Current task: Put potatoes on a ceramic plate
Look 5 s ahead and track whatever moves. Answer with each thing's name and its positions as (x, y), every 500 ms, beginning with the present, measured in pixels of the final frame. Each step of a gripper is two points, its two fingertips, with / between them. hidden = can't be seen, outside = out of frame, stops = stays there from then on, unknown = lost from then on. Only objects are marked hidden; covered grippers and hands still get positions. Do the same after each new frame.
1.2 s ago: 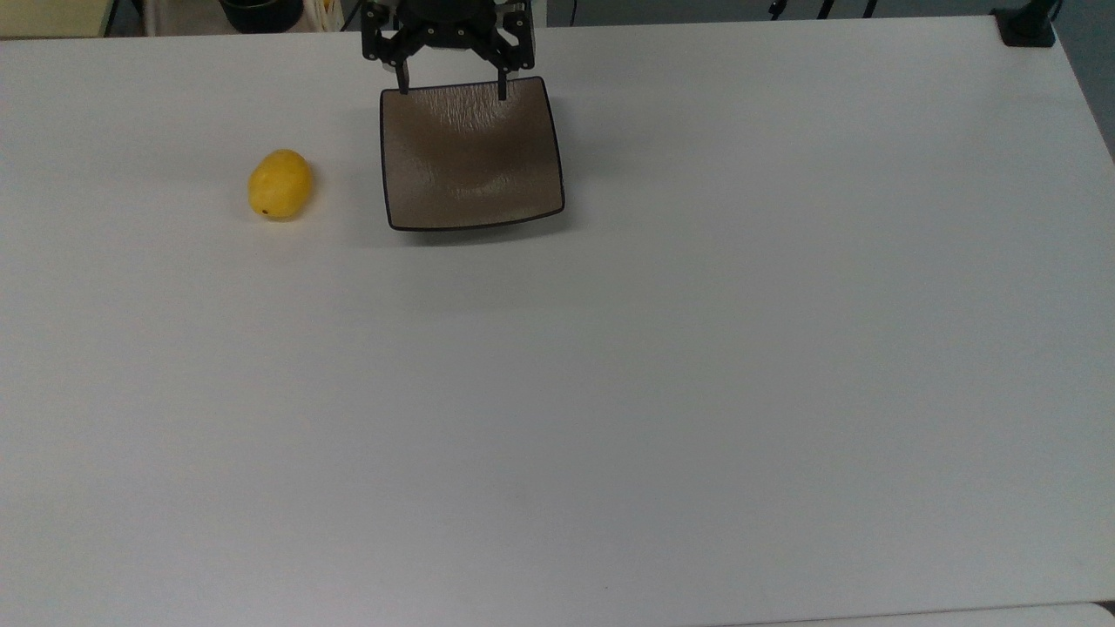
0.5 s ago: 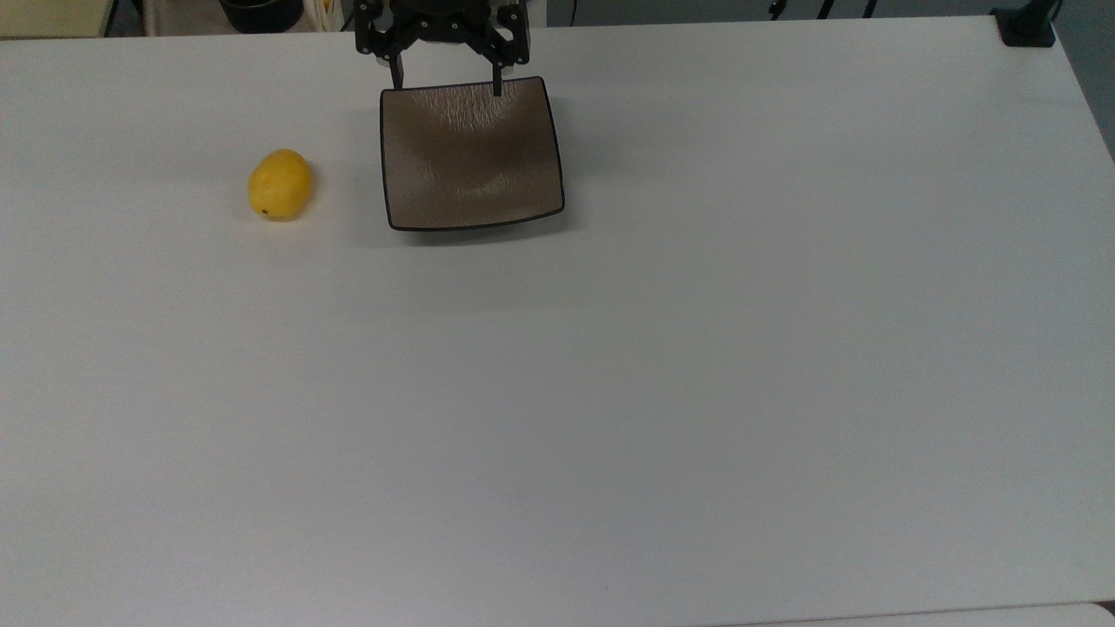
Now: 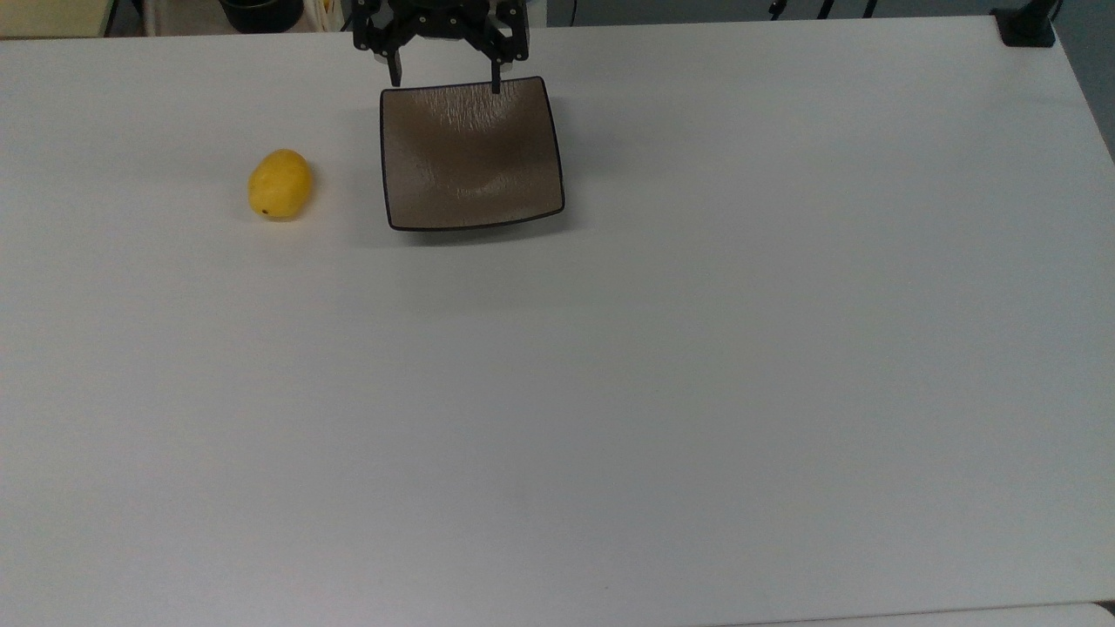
yellow potato: (281, 185) (281, 185) (281, 185) (281, 185) (281, 185) (276, 184) (268, 183) (255, 180) (235, 175) (261, 168) (342, 164)
gripper: (402, 80)/(492, 86) (371, 68)/(464, 69) (303, 65)/(396, 73) (238, 100)/(320, 117) (217, 144)/(290, 164) (223, 164)/(293, 184) (228, 170)/(293, 188) (235, 174)/(281, 187) (211, 170)/(260, 185) (232, 161)/(283, 175) (322, 160)/(375, 167)

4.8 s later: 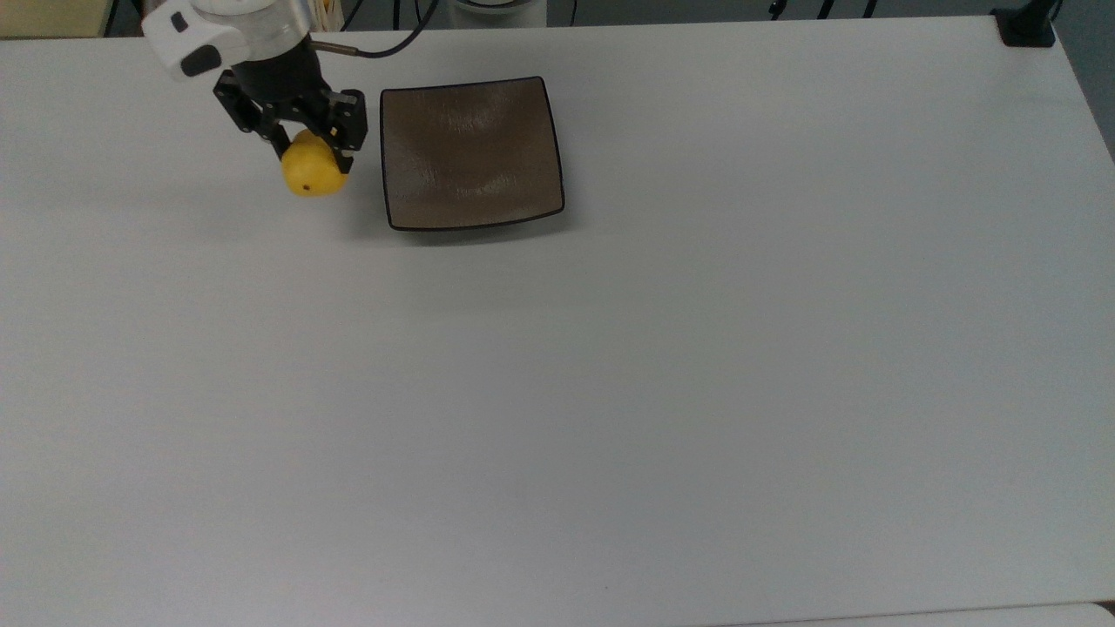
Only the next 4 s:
yellow potato: (314, 162) (398, 167) (470, 159) (478, 147) (448, 143) stops
gripper: (290, 158)/(343, 167) (371, 164)/(423, 168) (389, 162)/(450, 166) (376, 152)/(451, 156) (360, 54)/(443, 58) (383, 37)/(475, 43) (405, 79)/(493, 85) stops

